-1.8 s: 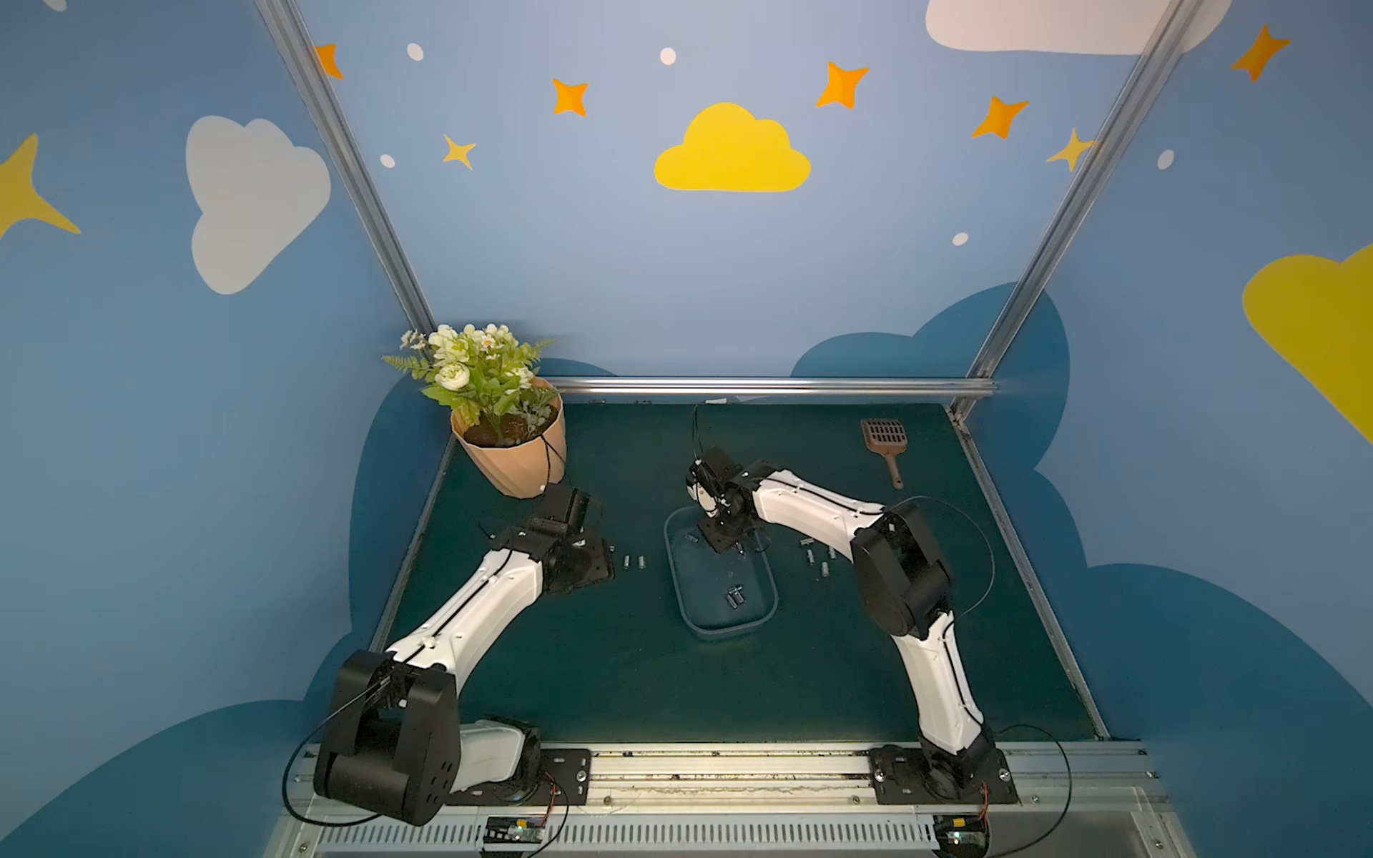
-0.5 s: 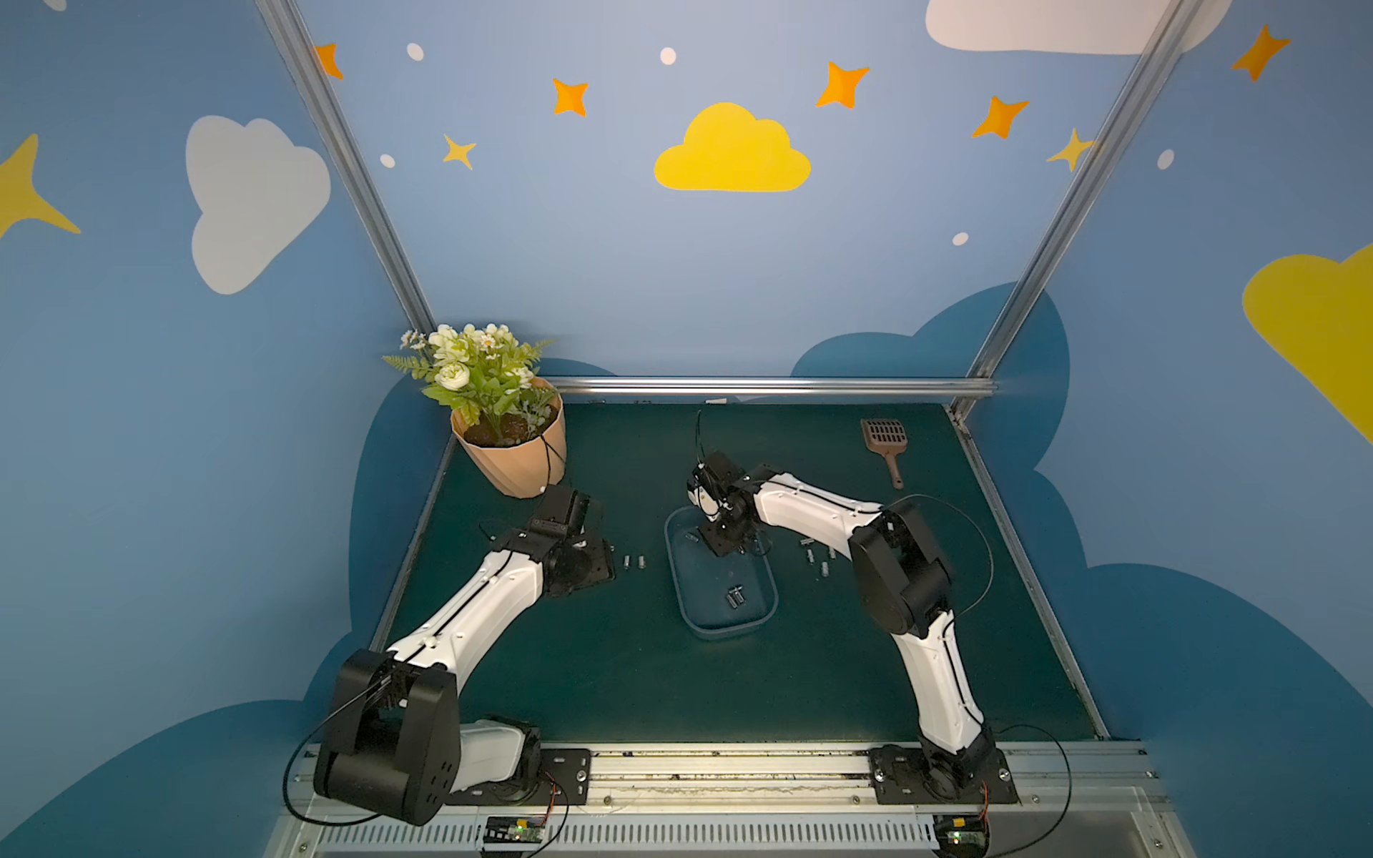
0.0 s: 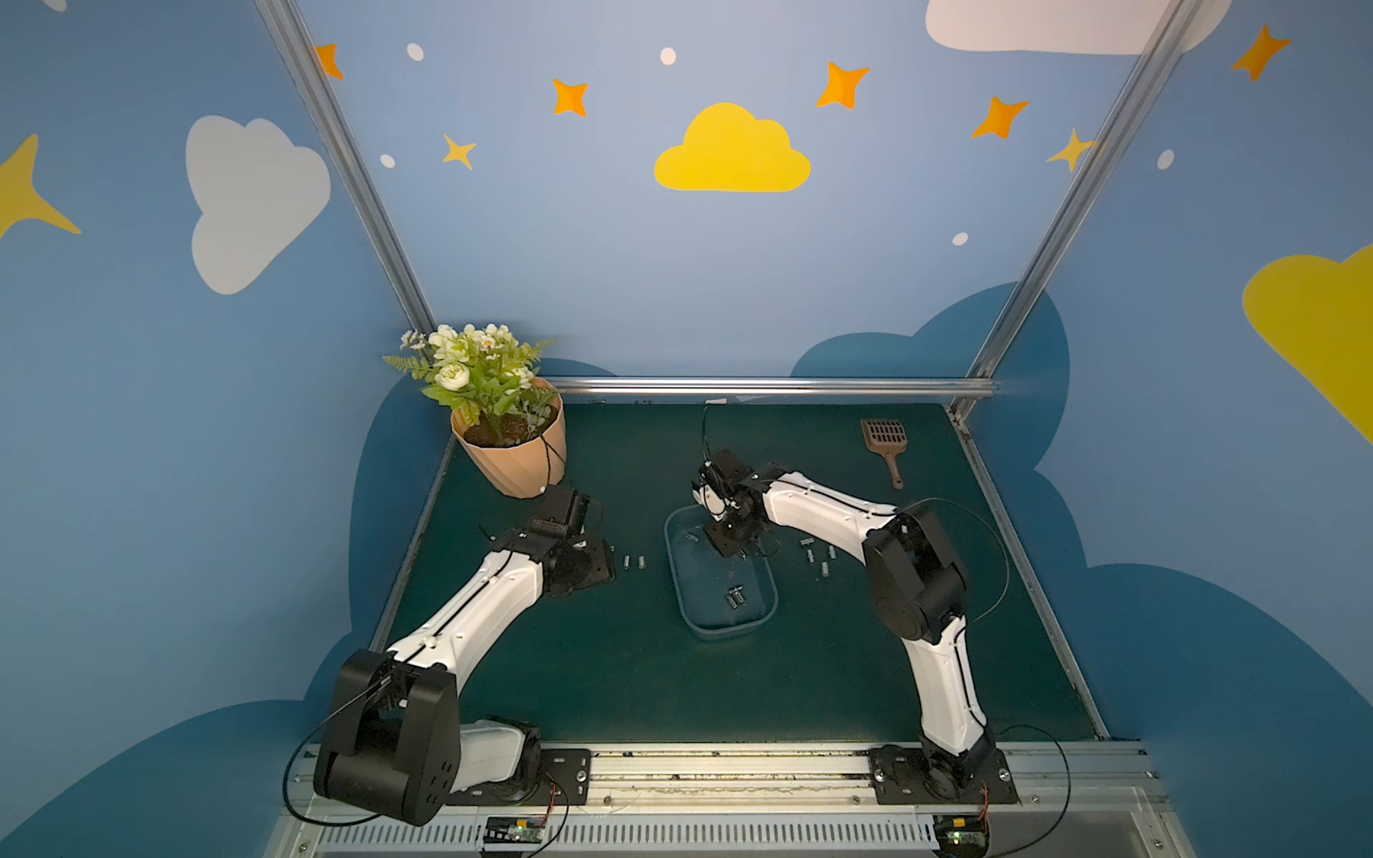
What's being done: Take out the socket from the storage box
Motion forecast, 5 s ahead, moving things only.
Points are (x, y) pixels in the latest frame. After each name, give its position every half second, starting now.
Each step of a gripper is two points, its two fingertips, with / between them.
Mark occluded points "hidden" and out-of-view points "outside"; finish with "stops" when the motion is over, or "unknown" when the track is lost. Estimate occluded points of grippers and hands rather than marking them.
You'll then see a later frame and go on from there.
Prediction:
right gripper: (717, 551)/(723, 545) (732, 537)/(738, 530) (751, 532)/(757, 526) (721, 543)/(728, 536) (704, 542)/(713, 535) (696, 540)/(704, 533) (694, 538)/(701, 533) (714, 532)/(719, 528) (761, 531)/(766, 527) (792, 554)/(796, 550) (792, 562)/(796, 558)

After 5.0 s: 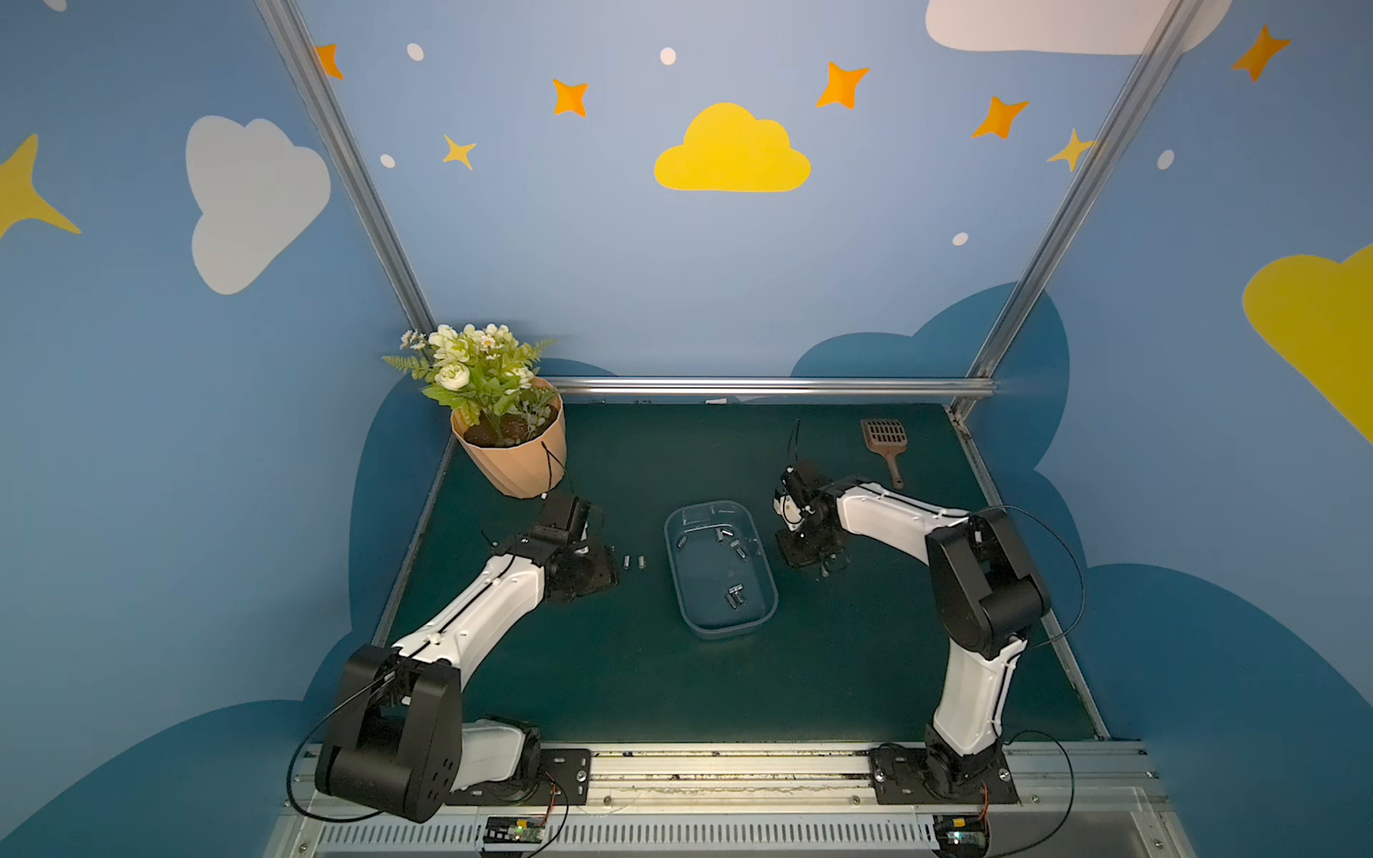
left gripper: (603, 568)/(614, 573) (603, 568)/(614, 573) (605, 567)/(616, 571) (619, 554)/(630, 558) (662, 528)/(673, 532) (714, 531)/(725, 533) stops

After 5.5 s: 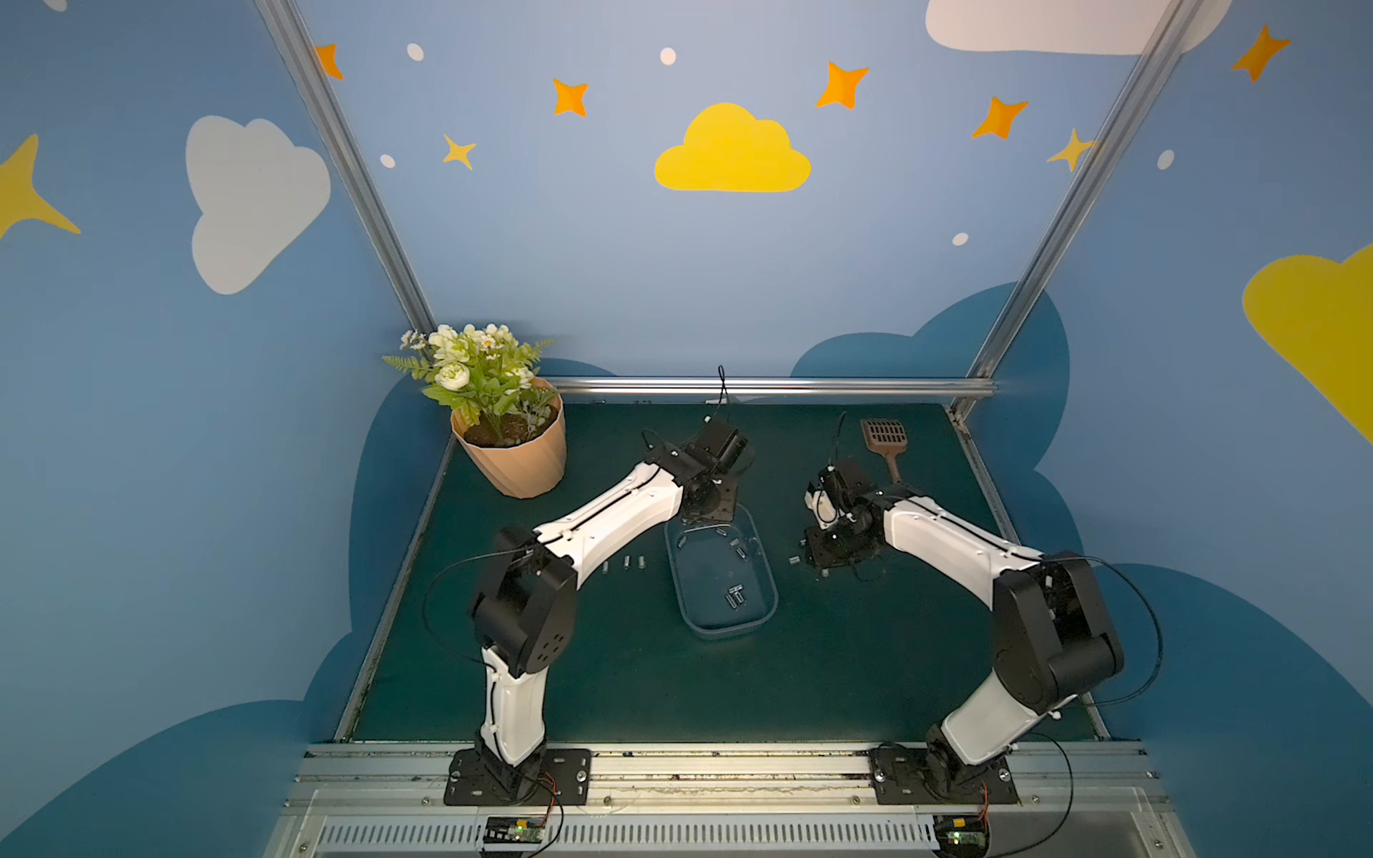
left gripper: (712, 517)/(719, 519) (658, 537)/(664, 540) (603, 556)/(610, 560) (582, 564)/(589, 568) (583, 564)/(590, 568) (584, 562)/(593, 566) (583, 558)/(596, 562) (579, 543)/(592, 547) (577, 553)/(590, 558) (579, 562)/(592, 566) (580, 566)/(593, 570)
right gripper: (807, 564)/(815, 558) (807, 564)/(815, 558) (807, 564)/(815, 558) (807, 565)/(816, 558) (809, 566)/(817, 560) (809, 566)/(817, 560) (807, 565)/(816, 558) (796, 551)/(804, 545) (736, 553)/(744, 547) (697, 556)/(706, 549) (689, 552)/(698, 545)

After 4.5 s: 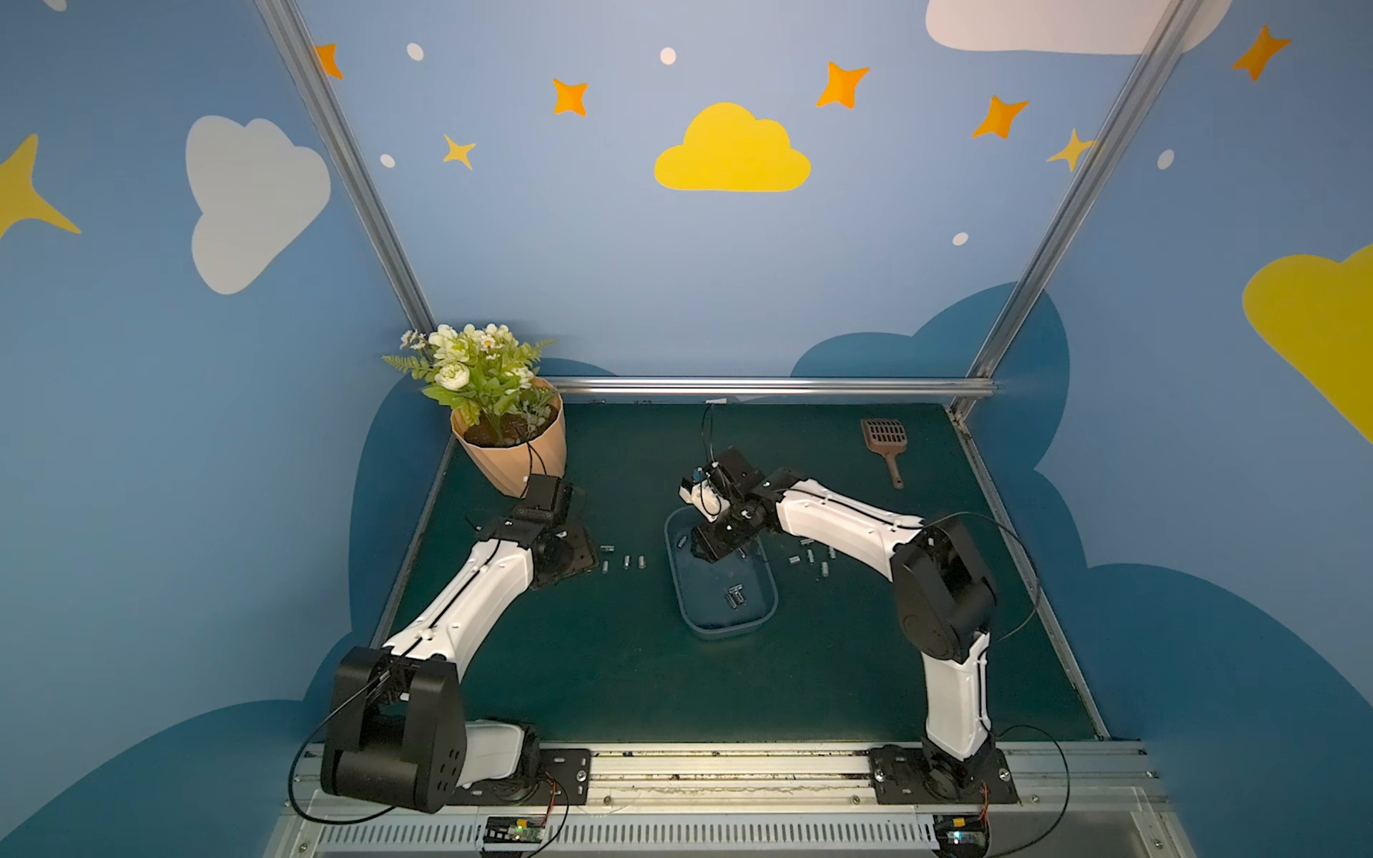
right gripper: (697, 556)/(706, 549) (689, 552)/(698, 545) (682, 548)/(690, 541) (680, 547)/(689, 541) (681, 546)/(687, 541) (684, 547)/(688, 542) (691, 551)/(695, 547) (703, 550)/(707, 546) (716, 539)/(720, 535) (753, 538)/(757, 534) (787, 545)/(792, 541)

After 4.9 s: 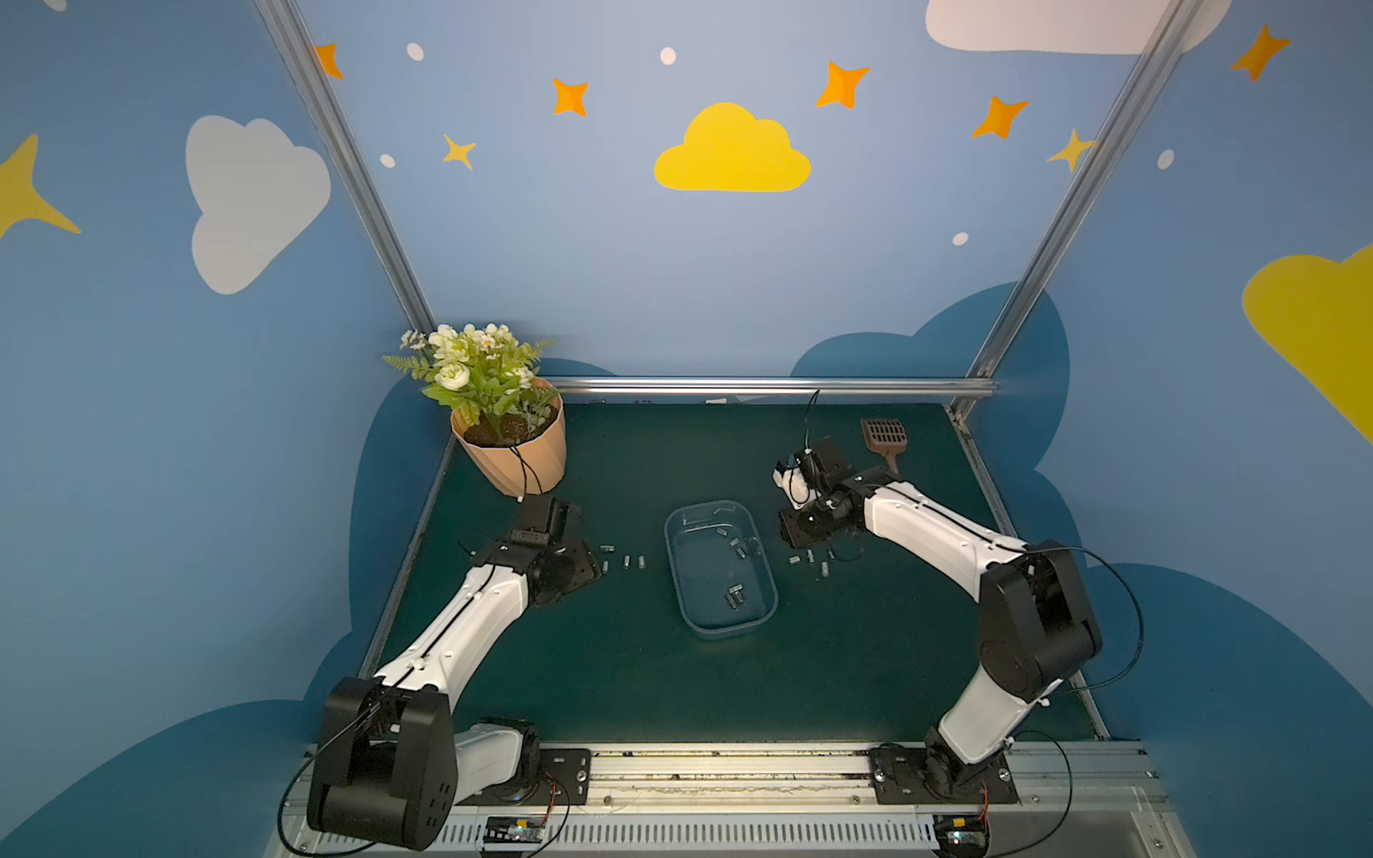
left gripper: (584, 573)/(596, 577) (584, 574)/(596, 578) (584, 575)/(596, 579) (584, 575)/(596, 579) (584, 575)/(597, 579) (617, 567)/(630, 571) (686, 549)/(698, 554) (721, 549)/(731, 554) (736, 551)/(744, 558) stops
right gripper: (787, 545)/(792, 541) (786, 547)/(791, 542) (786, 549)/(790, 544) (784, 550)/(790, 545) (782, 549)/(791, 542) (787, 545)/(796, 539) (801, 547)/(809, 540) (819, 552)/(827, 544) (830, 556)/(837, 547) stops

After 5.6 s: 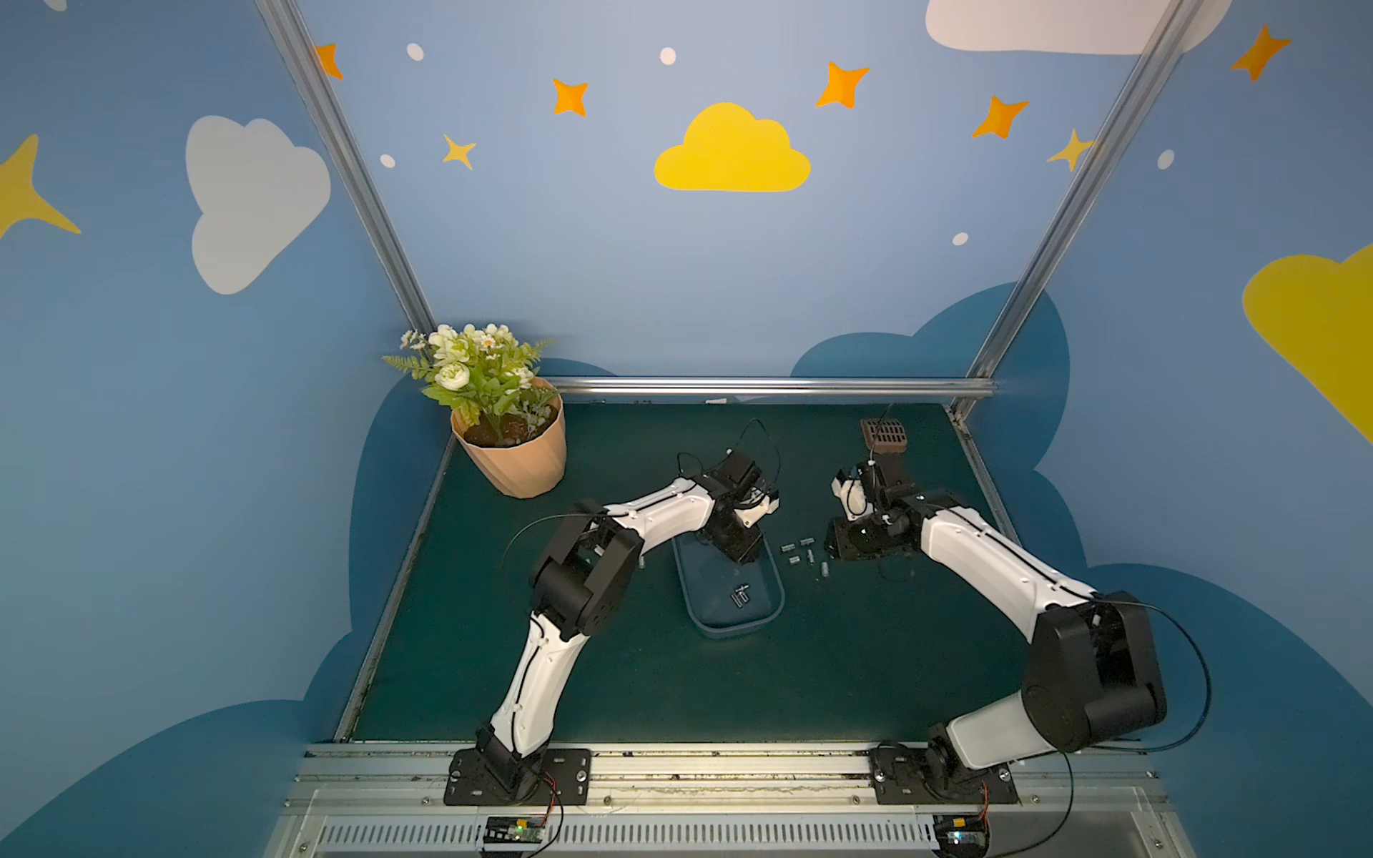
left gripper: (744, 549)/(753, 556) (744, 549)/(753, 556) (744, 550)/(752, 556) (742, 553)/(749, 558) (742, 554)/(748, 559) (740, 556)/(744, 561) (717, 550)/(721, 554) (652, 536)/(658, 540) (604, 535)/(611, 540) (590, 548)/(596, 552) (590, 549)/(596, 553)

